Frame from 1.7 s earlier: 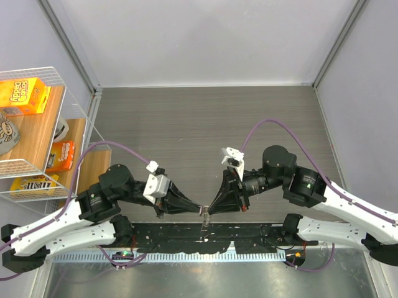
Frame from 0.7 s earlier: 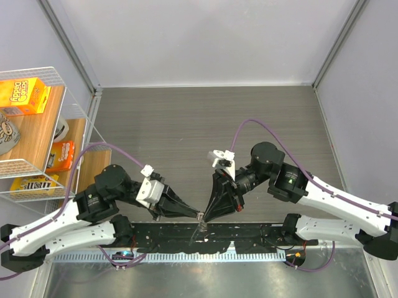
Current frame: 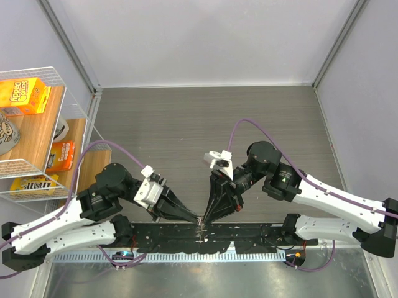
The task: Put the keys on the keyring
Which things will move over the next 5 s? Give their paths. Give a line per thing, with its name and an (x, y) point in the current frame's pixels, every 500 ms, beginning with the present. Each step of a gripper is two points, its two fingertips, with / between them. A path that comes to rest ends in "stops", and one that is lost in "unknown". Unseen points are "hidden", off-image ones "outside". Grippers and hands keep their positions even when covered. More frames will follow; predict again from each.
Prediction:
metal keyring plate with rings: (200, 234) (200, 234) (201, 235) (201, 236) (201, 236) (201, 236) (201, 235) (201, 231) (196, 222) (207, 229) (202, 207)
small silver key: (199, 221) (199, 221) (199, 222) (199, 223) (199, 223) (198, 223) (198, 223) (197, 226) (189, 235) stops
robot's left gripper: (199, 219)/(199, 219) (198, 221)/(198, 221) (197, 223)/(197, 223) (197, 223)/(197, 223) (197, 226)/(197, 226) (200, 221)/(200, 221) (205, 218)/(205, 218) (208, 206)/(206, 212) (212, 191)/(211, 200) (205, 176)/(207, 186) (199, 176)/(203, 188)
robot's right gripper: (204, 222)/(203, 222) (203, 222)/(203, 221) (203, 222)/(203, 221) (204, 222)/(203, 222) (203, 223)/(203, 223) (203, 224)/(202, 223) (202, 223)/(201, 223) (201, 221)/(201, 220) (198, 212)/(198, 212) (208, 211)/(208, 211) (211, 201)/(211, 200)

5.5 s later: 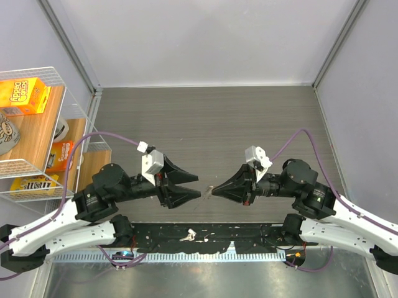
metal keyring plate with rings: (203, 198) (205, 195) (205, 201) (205, 200) (206, 206) (206, 208) (209, 209) (209, 205) (209, 203) (204, 201) (206, 202)
robot's left gripper: (199, 179)/(201, 193) (205, 177)/(207, 191) (206, 179)/(207, 189) (208, 188)/(208, 188) (208, 192)/(208, 192) (208, 204)/(208, 204) (213, 198)/(213, 198) (209, 187)/(209, 187) stops
robot's right gripper: (212, 191)/(212, 191) (212, 188)/(212, 187) (211, 190)/(211, 189) (211, 190)/(211, 190) (213, 193)/(213, 189) (227, 203)/(225, 191) (231, 188)/(232, 173) (229, 178)/(231, 162) (219, 182)/(217, 176) (226, 176)/(225, 172) (219, 183)/(218, 181)

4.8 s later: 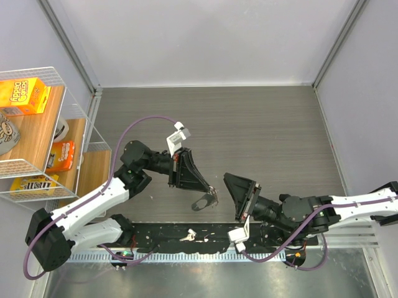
metal keyring plate with rings: (205, 201) (206, 203) (203, 202) (201, 198) (201, 198) (212, 191) (217, 204) (203, 220) (200, 219) (192, 221) (193, 221)
robot's left gripper: (208, 188)/(208, 188) (209, 187)/(209, 187) (210, 186)/(210, 186) (210, 186)/(210, 186) (210, 185)/(208, 187) (207, 179)/(200, 192) (201, 178)/(196, 195) (198, 187)/(191, 204) (198, 202)/(189, 220) (197, 205)/(193, 213) (195, 210)/(195, 210)
robot's right gripper: (223, 179)/(222, 176) (216, 185)/(215, 184) (212, 190)/(212, 189) (211, 189)/(211, 189) (213, 190)/(212, 190) (218, 187)/(218, 187) (220, 199)/(220, 198) (212, 206)/(212, 205) (204, 209)/(204, 208) (197, 211)/(197, 210) (198, 209)/(198, 209)

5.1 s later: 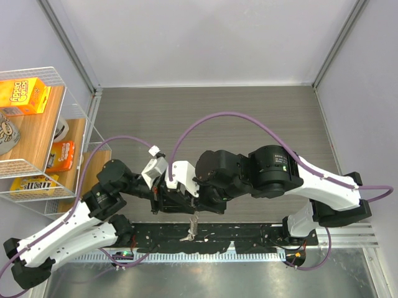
metal keyring plate with rings: (194, 220) (195, 211) (192, 209) (193, 210) (191, 209) (190, 206) (191, 201) (191, 203) (192, 208) (191, 210) (191, 213)
robot's left gripper: (195, 209)/(195, 209) (193, 203)/(193, 203) (192, 199)/(192, 199) (191, 198)/(191, 198) (189, 198)/(189, 198) (189, 197)/(189, 197) (191, 194)/(188, 202) (187, 196)/(185, 205) (190, 197)/(187, 205) (190, 201)/(190, 201) (190, 198)/(190, 198)
robot's right gripper: (198, 209)/(198, 209) (207, 211)/(207, 201) (207, 211)/(207, 194) (199, 206)/(199, 192) (193, 203)/(193, 195) (193, 202)/(193, 201) (194, 200)/(194, 200) (195, 202)/(195, 201) (195, 204)/(195, 204) (196, 203)/(196, 203) (195, 205)/(195, 198)

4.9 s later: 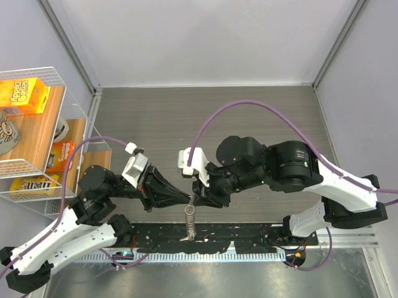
metal keyring plate with rings: (191, 214) (193, 202) (191, 195) (182, 199) (171, 209) (170, 202) (169, 206) (169, 210) (167, 212) (168, 211) (171, 210)
robot's left gripper: (190, 199)/(190, 199) (190, 194)/(190, 194) (186, 191)/(186, 191) (178, 191)/(178, 191) (169, 194)/(169, 194) (163, 197)/(163, 197) (162, 200)/(162, 200) (163, 201)/(163, 201) stops
robot's right gripper: (195, 204)/(195, 199) (209, 204)/(209, 189) (210, 201)/(215, 183) (207, 208)/(215, 196) (199, 232)/(204, 221) (193, 242)/(194, 229) (201, 239)/(196, 224) (199, 241)/(194, 231) (197, 239)/(192, 231) stops

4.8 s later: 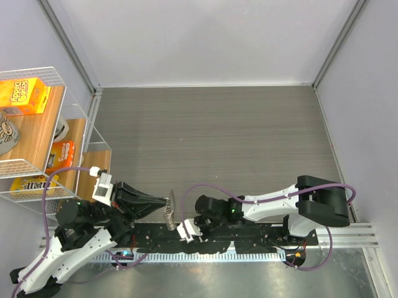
metal keyring plate with rings: (170, 210) (171, 209) (171, 209) (174, 207) (180, 202) (183, 197) (182, 191) (182, 189) (182, 192) (182, 195) (182, 198)
small silver key: (188, 236) (188, 236) hidden (199, 226) (204, 214) (202, 193) (190, 186) (187, 186) (185, 185) (186, 181) (183, 184)
robot's left gripper: (166, 201)/(166, 201) (167, 200)/(167, 200) (167, 200)/(167, 200) (169, 198)/(169, 198) (176, 193)/(176, 193) (178, 187)/(178, 187) (178, 181)/(178, 181) (177, 181)/(177, 181) (179, 181)/(179, 181) (179, 183)/(179, 183) (180, 188)/(180, 188)
robot's right gripper: (196, 239)/(192, 232) (195, 238)/(193, 233) (194, 236)/(194, 236) (196, 231)/(196, 231) (205, 216)/(205, 215) (201, 192)/(201, 191) (190, 185)/(190, 184) (187, 186)/(187, 185) (185, 185)/(185, 184) (185, 182)/(185, 182) (185, 181)/(185, 181)

